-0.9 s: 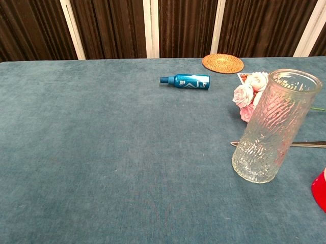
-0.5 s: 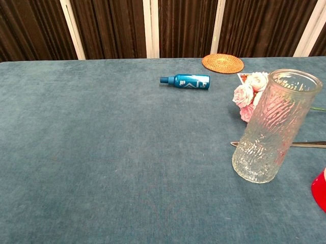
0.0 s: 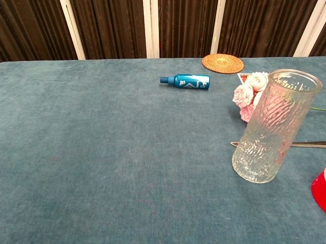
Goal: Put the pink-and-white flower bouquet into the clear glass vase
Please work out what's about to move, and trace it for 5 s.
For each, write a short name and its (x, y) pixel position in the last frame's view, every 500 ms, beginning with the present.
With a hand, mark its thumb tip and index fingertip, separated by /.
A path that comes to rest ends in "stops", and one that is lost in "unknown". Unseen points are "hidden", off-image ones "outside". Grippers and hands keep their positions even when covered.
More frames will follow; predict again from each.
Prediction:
pink-and-white flower bouquet: (273, 101) (273, 101) (273, 101) (273, 101) (273, 101) (272, 101) (271, 102) (277, 84) (298, 20) hidden (315, 1)
black-and-white five-fingered robot hand: outside outside outside (312, 110)/(294, 64) (280, 109)/(261, 74) (267, 108)/(252, 82) (265, 103)/(256, 87) (269, 78)/(264, 65) (284, 16)/(286, 1) outside outside

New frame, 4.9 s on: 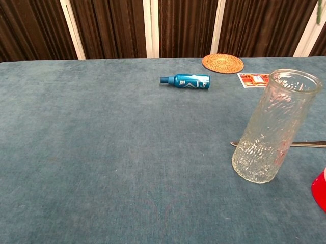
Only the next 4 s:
pink-and-white flower bouquet: (320, 1) (294, 1) (295, 3) (295, 12) (292, 30) (289, 42) (296, 53) (297, 56) (297, 56)

